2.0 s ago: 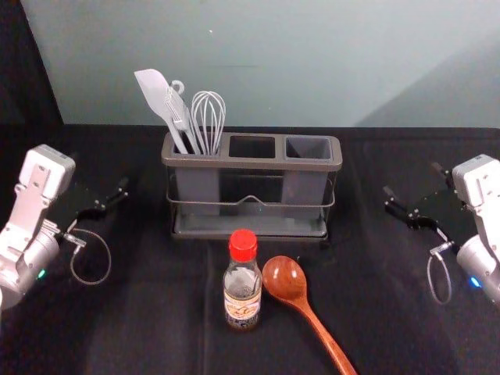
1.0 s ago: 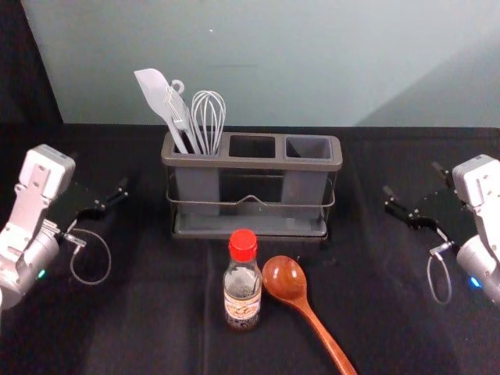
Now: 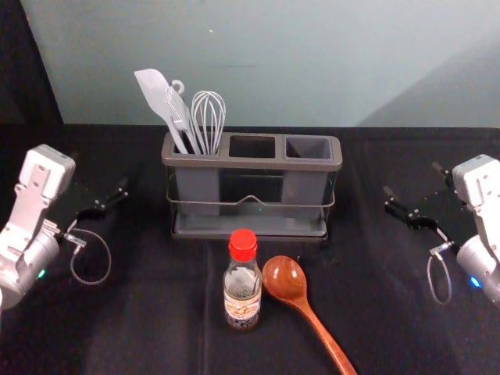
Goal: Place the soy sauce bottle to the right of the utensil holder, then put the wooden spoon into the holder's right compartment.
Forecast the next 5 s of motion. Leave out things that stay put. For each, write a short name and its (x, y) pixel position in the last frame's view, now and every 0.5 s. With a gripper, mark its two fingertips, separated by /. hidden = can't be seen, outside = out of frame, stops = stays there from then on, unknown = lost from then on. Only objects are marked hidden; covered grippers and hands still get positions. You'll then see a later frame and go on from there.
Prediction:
robot's right gripper: (391, 191)/(436, 168) (391, 191)/(436, 168) (391, 191)/(436, 168) (392, 202)/(438, 176) (375, 222)/(425, 197) (321, 242)/(371, 213) (272, 258)/(320, 224) (243, 266)/(291, 229) (216, 257)/(263, 218) (212, 251)/(248, 221) (223, 241)/(241, 227)

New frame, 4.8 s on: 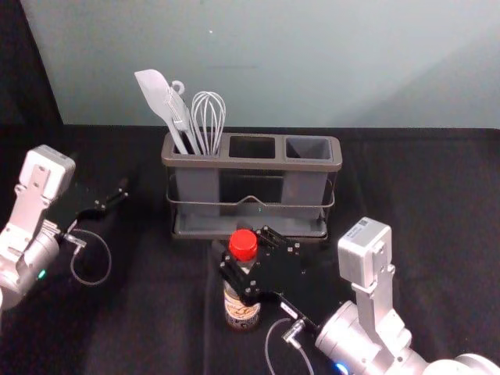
soy sauce bottle with red cap: (242, 282) (251, 269) (331, 252) (378, 223) (379, 196) (364, 187) (360, 189) (356, 188) stops
robot's right gripper: (218, 245)/(241, 227) (233, 229)/(252, 215) (327, 206)/(347, 195) (376, 184)/(394, 174) (375, 150)/(392, 142) (362, 145)/(378, 138) (359, 147)/(375, 140) (358, 143)/(388, 131) (340, 129)/(389, 104) (278, 203)/(325, 174) (269, 230)/(315, 204)

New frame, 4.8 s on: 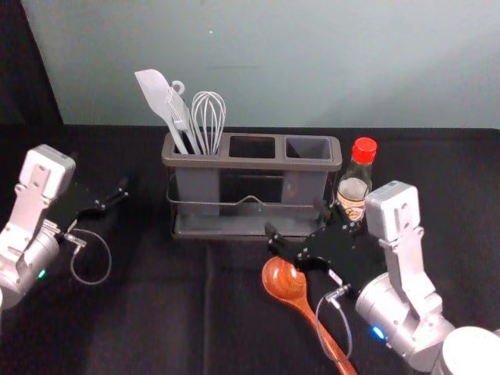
wooden spoon: (306, 311) (306, 311) (306, 311) (306, 311) (306, 311) (306, 311) (306, 311) (307, 311) (308, 310) (314, 306) (319, 287)
robot's right gripper: (271, 228)/(318, 202) (269, 229)/(315, 203) (267, 237)/(313, 214) (268, 274)/(314, 251) (269, 288)/(313, 264) (264, 292)/(307, 267) (263, 286)/(306, 262) (258, 285)/(300, 259) (260, 283)/(296, 260) (268, 274)/(303, 253) (273, 245)/(312, 222)

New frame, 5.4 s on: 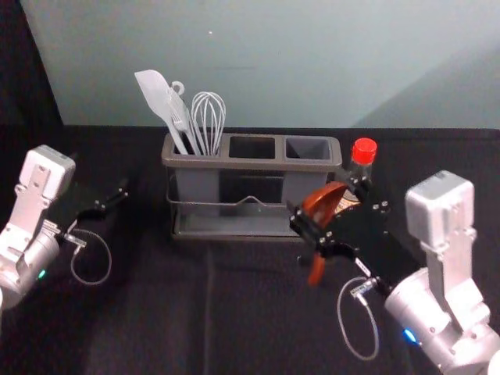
wooden spoon: (322, 227) (330, 221) (333, 221) (332, 204) (328, 170) (327, 127) (327, 91) (326, 77) (317, 91) (307, 123) (301, 144)
robot's right gripper: (294, 200)/(339, 174) (300, 192)/(349, 165) (303, 192)/(351, 166) (303, 192)/(351, 166) (295, 146)/(344, 118) (295, 87)/(345, 58) (295, 44)/(345, 17) (300, 28)/(348, 4) (291, 41)/(336, 20) (281, 84)/(322, 65) (279, 98)/(326, 76)

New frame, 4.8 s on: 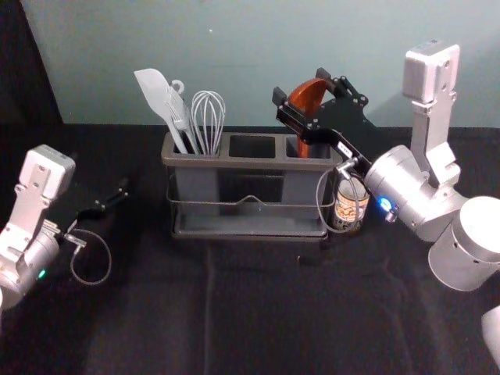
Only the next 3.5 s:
wooden spoon: (304, 139) (297, 150) stops
robot's right gripper: (281, 95)/(321, 76) (281, 93)/(330, 71) (295, 75)/(346, 51) (361, 53)/(418, 28) (403, 84)/(460, 62) (409, 134)/(463, 114) (397, 161)/(445, 144) (386, 162)/(430, 143)

